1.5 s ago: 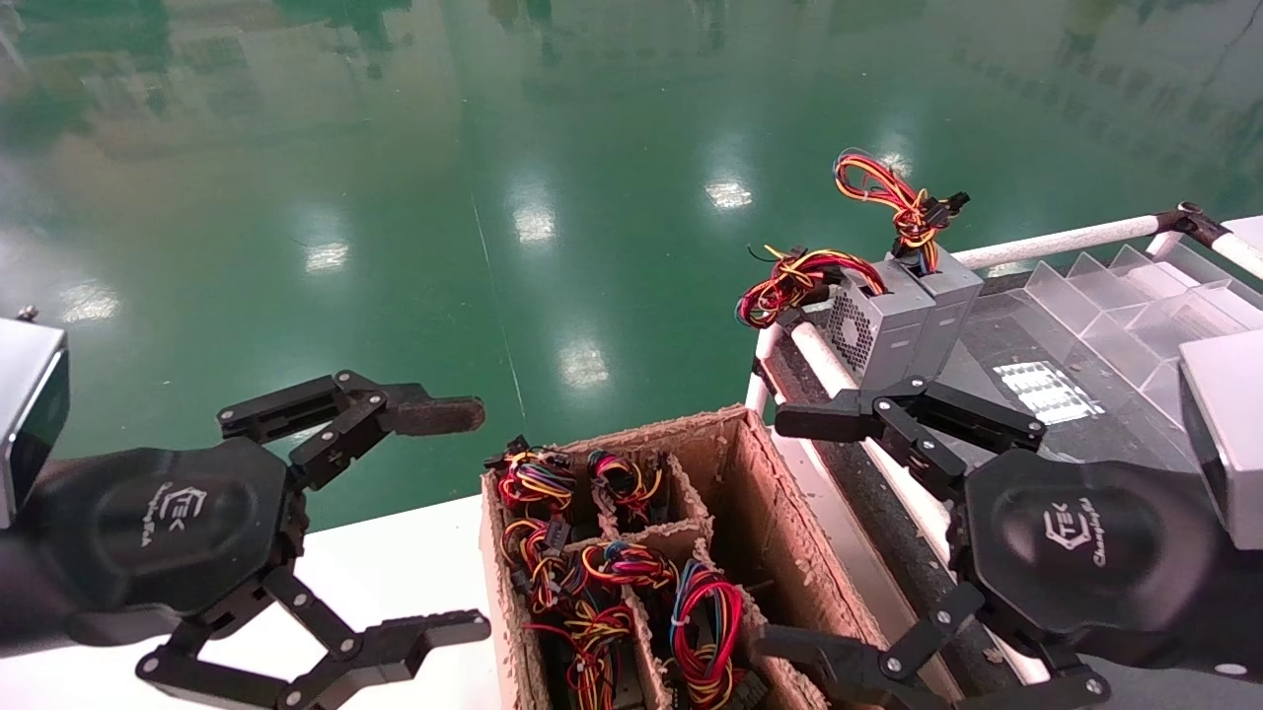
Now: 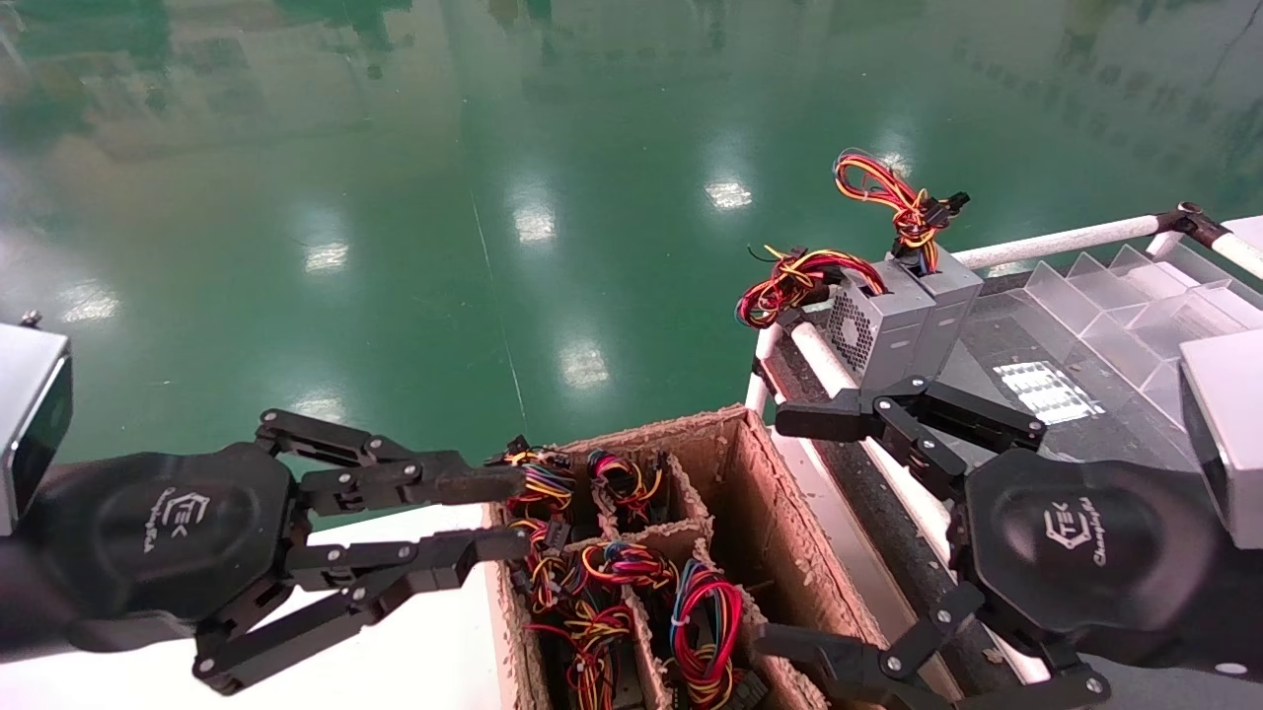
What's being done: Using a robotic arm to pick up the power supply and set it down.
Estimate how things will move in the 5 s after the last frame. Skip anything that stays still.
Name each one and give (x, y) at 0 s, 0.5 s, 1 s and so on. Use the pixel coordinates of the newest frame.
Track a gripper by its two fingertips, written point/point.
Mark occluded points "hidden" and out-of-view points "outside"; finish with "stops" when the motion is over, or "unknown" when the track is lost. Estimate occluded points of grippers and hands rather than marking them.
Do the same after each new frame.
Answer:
robot's left gripper: (334, 566)/(340, 487) (342, 534)/(344, 514) (341, 538)/(343, 509) (328, 577)/(337, 476) (300, 623)/(318, 445) (284, 644)/(307, 433) stops
robot's right gripper: (731, 613)/(752, 453) (731, 613)/(752, 453) (731, 613)/(752, 453) (741, 620)/(761, 469) outside/(747, 633) outside outside outside outside (718, 685)/(719, 672) (836, 446)/(838, 435)

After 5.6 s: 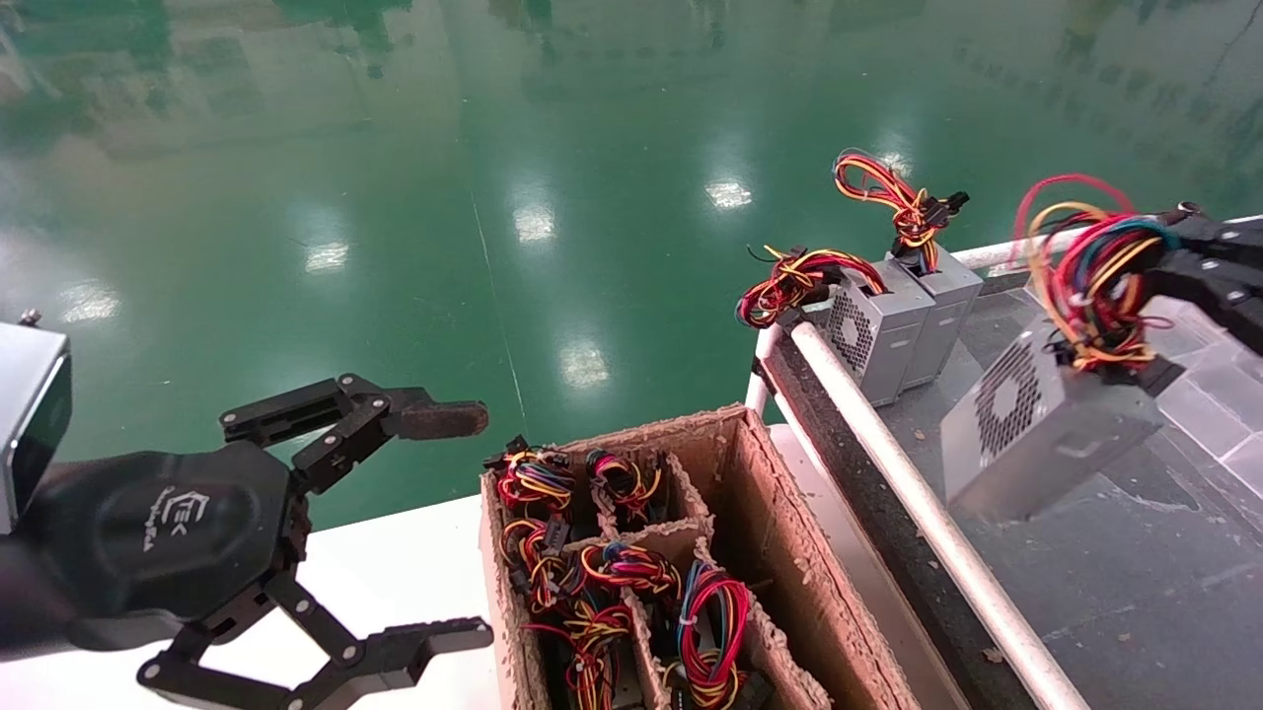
grey power supply with coloured cables: (1058, 385) (1102, 342) (1079, 310) (1045, 324) (1025, 329) (1001, 316) (993, 298) (973, 286) stops
robot's right gripper: (1073, 276)/(1079, 268) (1131, 238)/(1138, 232) (1105, 222)/(1112, 217) (1073, 238)/(1078, 234) (1049, 246)/(1054, 241) (1010, 235)/(1016, 230) (980, 218)/(985, 214) (953, 211)/(958, 206) (948, 213)/(953, 208) (954, 212)/(965, 202) (970, 230)/(1001, 205)

